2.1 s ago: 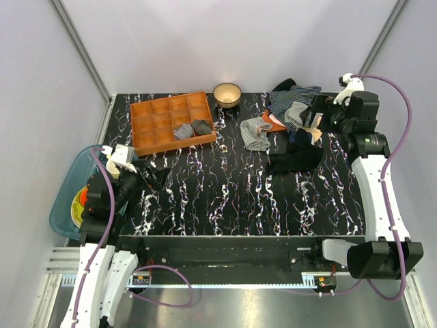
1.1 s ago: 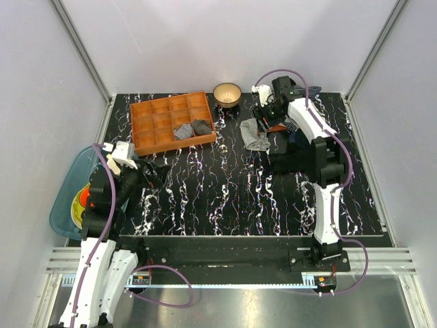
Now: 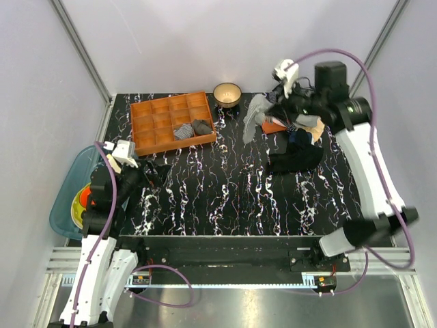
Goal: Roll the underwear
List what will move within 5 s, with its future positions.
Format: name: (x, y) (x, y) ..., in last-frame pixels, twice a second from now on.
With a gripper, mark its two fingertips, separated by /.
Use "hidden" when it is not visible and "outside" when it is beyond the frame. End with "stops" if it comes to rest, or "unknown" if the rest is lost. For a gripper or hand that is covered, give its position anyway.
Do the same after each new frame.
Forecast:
grey striped underwear: (255, 118) (257, 186) (262, 189) (262, 189) (262, 189) (262, 189) (262, 189) (263, 188) (260, 186) (253, 185) (249, 185)
left gripper: (158, 188)/(171, 165) (169, 195)/(186, 178) (208, 213)/(224, 202) (229, 210)/(239, 199) (220, 205)/(226, 191) (218, 210)/(225, 194) (237, 215)/(246, 204) (249, 213)/(256, 208) (237, 199)/(242, 195) (222, 188)/(228, 184) (215, 186)/(221, 183)
right gripper: (266, 111)/(268, 115) (272, 160)/(276, 164) (279, 167)/(289, 173) (279, 178)/(291, 183) (278, 198)/(290, 202) (279, 190)/(290, 195) (280, 176)/(289, 182) (280, 174)/(290, 182) (281, 176)/(290, 183) (279, 179)/(289, 185) (273, 188)/(284, 192)

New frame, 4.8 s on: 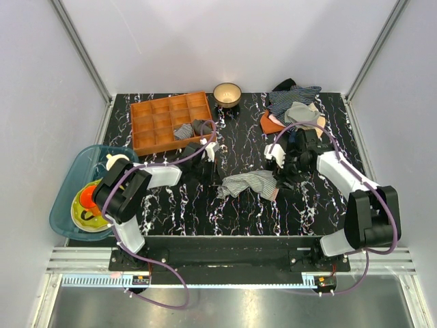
grey striped underwear: (249, 185) (248, 186) (247, 188) (249, 191) (251, 188) (260, 182) (261, 183) (259, 187) (238, 204) (243, 198) (247, 189)
left gripper: (215, 186)/(221, 183) (215, 186)/(222, 183) (215, 185)/(222, 183) (214, 183)/(220, 180) (210, 182)/(218, 177) (215, 191)/(228, 181) (237, 201)/(246, 193) (235, 189)/(240, 184) (218, 192)/(223, 188) (206, 172)/(213, 166) (214, 157)/(226, 142)
right gripper: (277, 183)/(287, 187) (264, 196)/(277, 199) (259, 194)/(271, 196) (259, 181)/(265, 183) (258, 166)/(262, 169) (255, 163)/(259, 166) (255, 164)/(259, 167) (259, 169)/(262, 172) (263, 181)/(266, 184) (253, 155)/(258, 158) (259, 144)/(264, 147)

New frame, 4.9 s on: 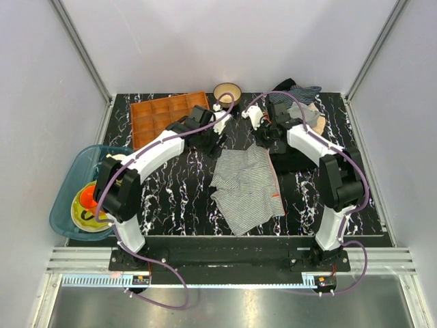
grey striped underwear: (247, 189) (247, 189) (247, 189) (247, 189) (245, 185) (240, 178) (240, 184) (243, 190) (245, 192) stops
left gripper: (213, 156)/(225, 141) (218, 157)/(227, 151) (221, 154)/(228, 152) (219, 152)/(225, 151) (216, 147)/(221, 146) (207, 146)/(213, 144) (209, 167)/(215, 165) (214, 188)/(219, 186) (215, 199)/(221, 198) (218, 205)/(223, 204) (215, 208)/(225, 205)
right gripper: (259, 144)/(264, 147) (258, 147)/(263, 149) (258, 148)/(262, 150) (257, 149)/(261, 151) (255, 145)/(260, 147) (254, 142)/(259, 144) (258, 157)/(263, 159) (264, 177)/(268, 178) (267, 191)/(272, 191) (270, 198)/(275, 198) (271, 199)/(284, 196)

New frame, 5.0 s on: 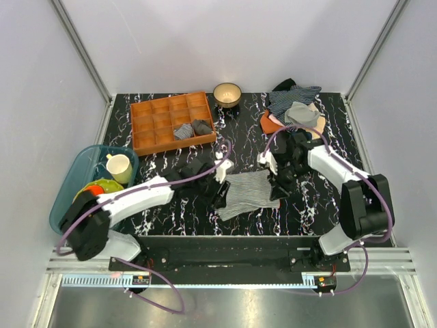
left gripper: (214, 208)/(225, 205) (212, 208)/(223, 202) (208, 191)/(218, 184) (206, 188)/(215, 182) (200, 186)/(210, 177) (208, 215)/(221, 205) (220, 222)/(227, 202) (230, 220)/(233, 199) (231, 219)/(233, 208) (231, 219)/(233, 212) (230, 219)/(232, 212)
right gripper: (271, 200)/(285, 195) (271, 192)/(285, 190) (269, 181)/(281, 179) (271, 170)/(281, 170) (265, 173)/(279, 174) (267, 201)/(280, 199) (269, 207)/(281, 206) (270, 204)/(280, 204) (270, 206)/(277, 207) (272, 211)/(279, 213) (271, 207)/(277, 208)

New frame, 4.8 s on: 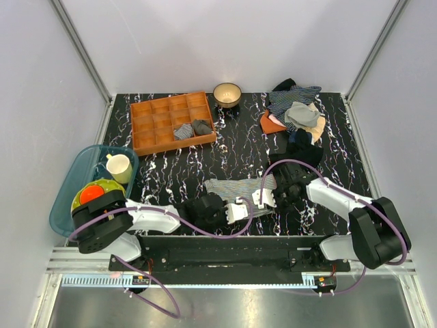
grey striped underwear: (242, 196) (240, 197) (241, 194) (241, 190) (240, 190) (240, 190) (238, 191) (235, 192) (234, 189) stops
left gripper: (231, 219)/(233, 212) (228, 220)/(231, 214) (220, 205)/(225, 200) (213, 192)/(220, 189) (206, 198)/(216, 191) (199, 210)/(207, 198) (198, 211)/(208, 201) (202, 205)/(213, 197) (204, 192)/(212, 185) (205, 177)/(211, 172) (200, 170)/(196, 150)
right gripper: (272, 208)/(278, 210) (270, 203)/(276, 204) (266, 190)/(271, 191) (261, 177)/(268, 178) (255, 176)/(269, 176) (250, 184)/(263, 180) (247, 188)/(259, 182) (243, 190)/(256, 185) (240, 189)/(254, 187) (237, 188)/(253, 188) (247, 176)/(262, 180)

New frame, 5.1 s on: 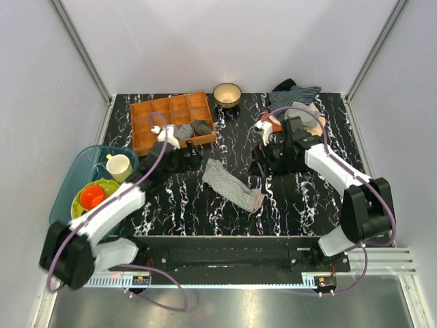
left gripper: (199, 169)/(193, 145) (186, 189)/(184, 163) (186, 194)/(189, 170) (189, 208)/(203, 192) (199, 242)/(220, 228) (222, 243)/(225, 218) (230, 234)/(232, 213) (234, 224)/(240, 211) (227, 220)/(238, 212) (220, 211)/(227, 202) (220, 204)/(225, 196)
right gripper: (250, 173)/(264, 178) (257, 205)/(268, 211) (255, 206)/(266, 212) (252, 205)/(260, 209) (247, 208)/(254, 210) (245, 211)/(250, 212) (244, 209)/(250, 211) (244, 206)/(250, 208) (252, 192)/(264, 186) (250, 201)/(263, 204) (241, 203)/(253, 214)

